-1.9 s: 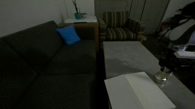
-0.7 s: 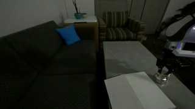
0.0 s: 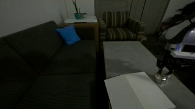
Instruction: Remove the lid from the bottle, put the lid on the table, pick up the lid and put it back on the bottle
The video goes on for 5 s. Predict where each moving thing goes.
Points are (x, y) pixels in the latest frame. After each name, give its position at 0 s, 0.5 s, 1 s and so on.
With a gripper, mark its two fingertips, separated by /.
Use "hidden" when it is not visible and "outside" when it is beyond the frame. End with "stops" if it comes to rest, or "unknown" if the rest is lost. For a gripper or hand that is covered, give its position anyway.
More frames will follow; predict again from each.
shiny round lid: (163, 75) (162, 73) (162, 70) (161, 70) (160, 69) (159, 69) (161, 71) (161, 71) stops
gripper: (169, 74)/(160, 73) (167, 72)/(158, 71) (167, 70)/(158, 69) (165, 70)/(157, 68) (163, 69)/(155, 67) (164, 70)/(155, 69) (167, 71)/(158, 70) (166, 71)/(157, 70) (165, 70)/(156, 69) (164, 71)/(155, 70) (165, 72)/(156, 71)

